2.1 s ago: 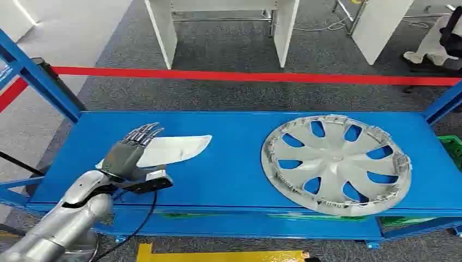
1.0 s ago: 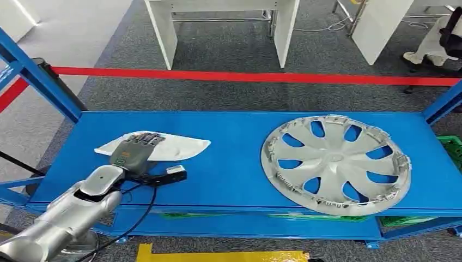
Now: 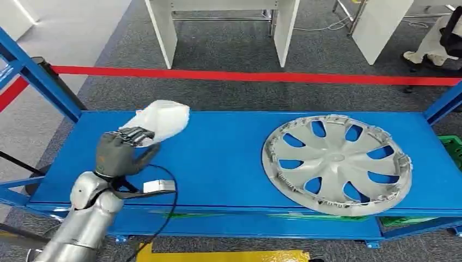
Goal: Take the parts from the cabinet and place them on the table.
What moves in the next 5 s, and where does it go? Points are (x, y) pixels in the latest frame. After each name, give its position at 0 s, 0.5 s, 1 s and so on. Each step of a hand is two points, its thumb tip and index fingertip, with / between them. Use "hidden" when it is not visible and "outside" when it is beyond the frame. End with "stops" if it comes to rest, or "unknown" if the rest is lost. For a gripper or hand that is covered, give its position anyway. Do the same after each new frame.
white side-mirror cover: (154, 124) (33, 102) (30, 118) (51, 142) (59, 150) (60, 153) stops
left robot hand: (158, 146)/(154, 135) (73, 122)/(52, 109) (23, 141)/(24, 127) (53, 163)/(42, 149) (68, 171)/(53, 156) (70, 174)/(54, 159) (71, 174)/(55, 160) (71, 175)/(55, 160) (68, 176)/(53, 161) stops

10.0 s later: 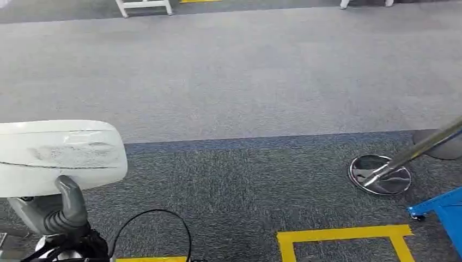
white side-mirror cover: (53, 158) (51, 158) (46, 163) (44, 161) (43, 161) (42, 160) stops
left robot hand: (61, 178)/(47, 164) (60, 177)/(45, 164) (56, 182)/(40, 169) (51, 180)/(38, 166) (48, 181)/(36, 166) (48, 180)/(35, 166) (45, 181)/(33, 166) (44, 177)/(32, 164) stops

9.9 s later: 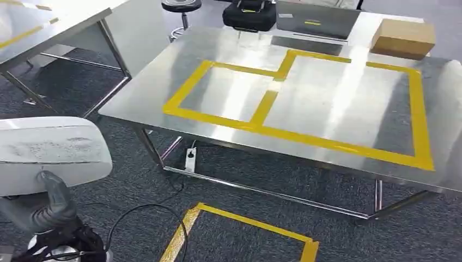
white side-mirror cover: (40, 156) (40, 156) (40, 154) (40, 156) (47, 156) (48, 154) (47, 152) (37, 153) (43, 145) (54, 133) (64, 122)
left robot hand: (43, 174)/(32, 161) (42, 175)/(31, 162) (44, 172)/(32, 160) (41, 174)/(31, 162) (61, 174)/(44, 161) (75, 174)/(55, 159) (81, 170)/(61, 154) (85, 163)/(63, 145) (83, 153)/(66, 134) (80, 141)/(69, 122) (77, 129)/(72, 110)

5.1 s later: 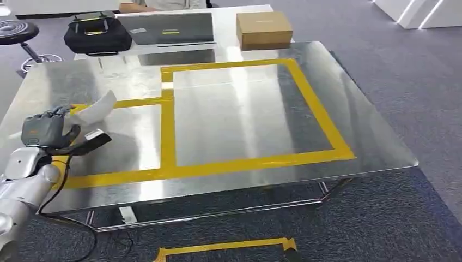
white side-mirror cover: (66, 120) (66, 121) (64, 128) (74, 120) (86, 107) (87, 99) (103, 82) (108, 69) (110, 62) (84, 62) (58, 65)
left robot hand: (77, 127)/(73, 107) (80, 130)/(74, 100) (111, 134)/(88, 102) (120, 142)/(93, 106) (112, 156)/(89, 115) (95, 178)/(73, 139) (88, 190)/(69, 159) (97, 212)/(82, 194) (100, 224)/(87, 211) outside outside

